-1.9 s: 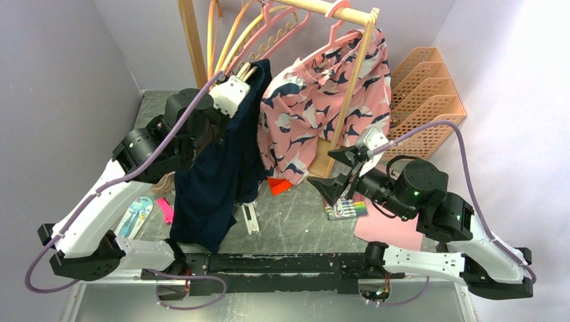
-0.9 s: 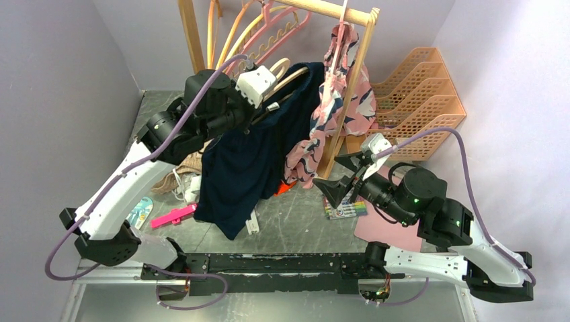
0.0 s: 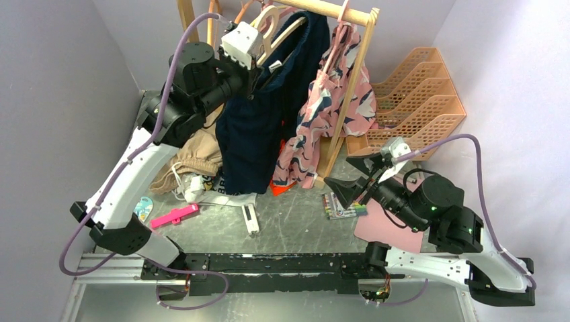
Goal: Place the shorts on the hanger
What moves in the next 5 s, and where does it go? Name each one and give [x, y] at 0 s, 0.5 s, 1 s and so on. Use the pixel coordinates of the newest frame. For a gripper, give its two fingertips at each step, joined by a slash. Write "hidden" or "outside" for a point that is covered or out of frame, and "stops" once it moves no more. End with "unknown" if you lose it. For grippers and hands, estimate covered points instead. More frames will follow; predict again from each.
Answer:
navy blue shorts: [265, 107] [265, 116] [258, 135] [248, 158] [242, 165] [241, 173] [237, 182] [237, 182] [240, 182] stops
cream wooden hanger: [272, 43] [275, 55] [263, 90] [253, 120] [254, 130] [254, 142] [245, 153] stops
robot's left gripper: [262, 67]/[263, 68] [267, 78]/[268, 79] [256, 106]/[256, 107] [243, 138]/[244, 139] [243, 146]/[244, 147] [244, 156]/[245, 157] [235, 167]/[236, 168] [237, 165]/[238, 166] [241, 162]/[241, 163] [233, 150]/[241, 169] [232, 151]/[240, 173]
robot's right gripper: [325, 176]/[346, 157] [322, 179]/[342, 159] [317, 177]/[337, 157] [280, 157]/[299, 131] [267, 134]/[282, 112] [261, 148]/[269, 122] [253, 148]/[254, 126] [249, 150]/[247, 132] [248, 147]/[247, 142] stops

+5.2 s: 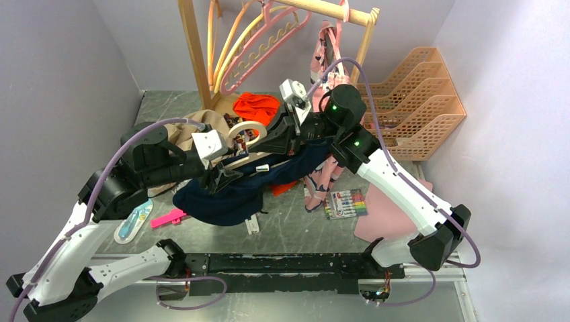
navy blue shorts: [242, 183] [238, 173] [233, 163] [228, 152] [228, 147] [227, 145] [239, 132] [253, 116] [255, 117] [250, 126] [247, 134]
cream wooden hanger: [249, 152] [244, 134] [238, 116] [236, 96] [233, 87] [230, 86] [252, 69] [270, 50] [278, 51] [264, 66] [259, 81]
pink patterned shorts: [331, 114] [325, 111] [319, 108] [320, 101] [319, 101] [317, 101] [317, 101] [318, 101] [318, 101] [316, 103] [316, 111]
robot's left gripper: [234, 152]/[242, 173] [241, 166]/[241, 168] [232, 146]/[232, 147] [225, 113]/[227, 114] [221, 107]/[223, 108] [217, 109]/[218, 110] [240, 85]/[241, 86] [261, 68]/[262, 69] [271, 69]/[273, 70] [255, 84]/[257, 84] [248, 99]/[250, 100]
robot's right gripper: [248, 147]/[248, 146] [250, 149]/[250, 148] [259, 151]/[262, 117] [293, 141]/[310, 109] [302, 135]/[325, 111] [285, 88]/[313, 87] [305, 98]/[333, 100] [320, 112]/[348, 112] [322, 123]/[351, 122] [302, 110]/[331, 96] [272, 81]/[295, 70]

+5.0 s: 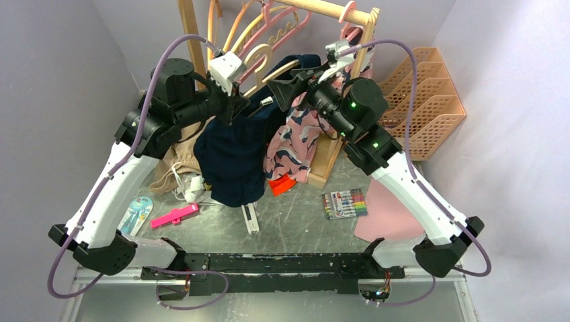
navy blue shorts: [247, 135] [245, 141] [245, 142] [246, 145] [246, 147] [247, 150] [246, 151] [246, 145] [251, 132] [255, 122] [260, 116]
cream wooden hanger: [259, 83] [260, 87] [261, 89] [263, 93] [265, 97] [267, 101] [267, 101] [265, 94] [266, 77] [275, 60] [287, 48]
robot's left gripper: [248, 100]/[249, 101] [249, 104]/[250, 105] [250, 107]/[251, 108] [231, 95]/[250, 118] [228, 118]/[245, 140] [235, 123]/[245, 136] [241, 128]/[243, 131] [237, 124]/[239, 126] [242, 103]/[245, 105] [257, 91]/[259, 93] [270, 76]/[273, 77]
robot's right gripper: [269, 80]/[291, 70] [264, 64]/[278, 59] [263, 63]/[266, 61] [266, 69]/[269, 68] [270, 71]/[273, 70] [269, 75]/[271, 74] [270, 76]/[273, 75] [274, 75]/[284, 69] [298, 83]/[322, 73] [323, 119]/[348, 106] [329, 146]/[353, 136]

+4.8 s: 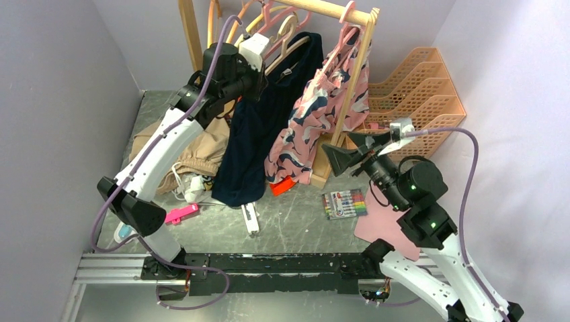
navy blue shorts: [258, 118] [265, 111] [274, 101] [277, 98] [277, 97] [279, 92] [292, 74] [294, 73] [293, 76] [292, 79] [290, 83]
cream wooden hanger: [281, 52] [291, 42] [298, 32] [302, 30] [304, 28] [307, 24] [310, 12] [311, 16] [311, 25] [309, 33] [306, 34]
robot's left gripper: [264, 81]/[267, 83] [278, 68]/[281, 69] [284, 58]/[287, 59] [289, 57]/[291, 58] [289, 54]/[292, 56] [292, 51]/[294, 52] [297, 37]/[300, 39] [297, 44]/[300, 46] [299, 56]/[302, 58] [294, 61]/[297, 63] [285, 66]/[296, 73]
robot's right gripper: [324, 143]/[348, 132] [332, 152]/[356, 142] [335, 153]/[359, 144] [336, 153]/[361, 144] [334, 153]/[358, 144] [333, 153]/[357, 145] stops

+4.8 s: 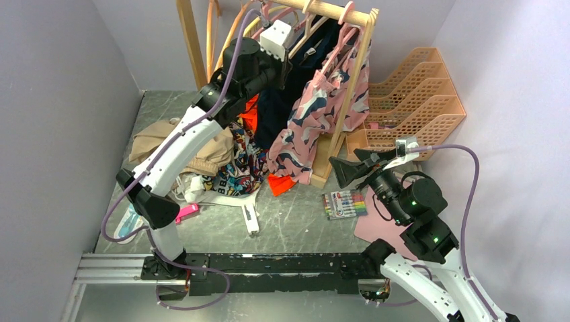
navy blue shorts: [290, 82] [289, 84] [289, 84] [288, 84] [287, 85] [279, 91] [276, 98] [280, 100] [283, 97] [287, 94] [288, 94]
robot's left gripper: [290, 64]/[293, 66] [274, 67]/[293, 79] [252, 91]/[276, 108] [245, 134]/[265, 147] [252, 125]/[270, 134] [250, 123]/[251, 123] [243, 131]/[245, 132] [223, 148]/[249, 155] [215, 154]/[241, 160] [222, 159]/[247, 167] [222, 158]/[247, 167]
robot's right gripper: [331, 156]/[354, 148] [333, 151]/[357, 143] [332, 147]/[357, 140] [331, 146]/[356, 139] [332, 148]/[358, 140] [333, 149]/[359, 140] [327, 145]/[354, 136] [317, 147]/[342, 137] [317, 142]/[343, 134] [318, 137]/[344, 134] [316, 137]/[342, 133]

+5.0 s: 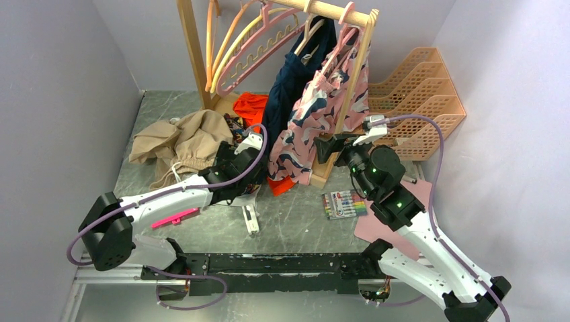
robot's left gripper: [222, 158]/[247, 167] [222, 158]/[248, 167] [223, 159]/[248, 167] [222, 158]/[249, 165] [226, 168]/[250, 177] [238, 159]/[256, 167] [242, 153]/[260, 164] [254, 151]/[254, 151] [251, 132]/[251, 132] [245, 153]/[266, 164] [225, 153]/[249, 159]
robot's right gripper: [316, 137]/[342, 133] [314, 137]/[340, 134] [314, 137]/[340, 134] [311, 141]/[336, 135] [307, 153]/[331, 142] [305, 166]/[327, 154] [306, 166]/[328, 155] [306, 162]/[329, 153] [308, 156]/[332, 148] [308, 156]/[332, 148] [321, 142]/[348, 144]

